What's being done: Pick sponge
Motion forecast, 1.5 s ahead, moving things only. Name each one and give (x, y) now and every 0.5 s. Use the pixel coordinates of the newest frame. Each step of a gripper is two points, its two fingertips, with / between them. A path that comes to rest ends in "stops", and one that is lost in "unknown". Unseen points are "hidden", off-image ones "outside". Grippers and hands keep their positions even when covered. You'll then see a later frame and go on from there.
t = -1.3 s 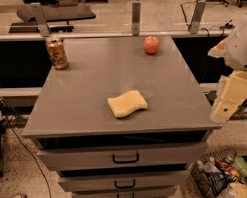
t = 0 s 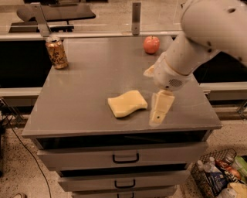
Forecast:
robot gripper: (154, 125)/(144, 74) (139, 125)/(131, 82) (133, 119)/(127, 88) (131, 113)/(127, 92)

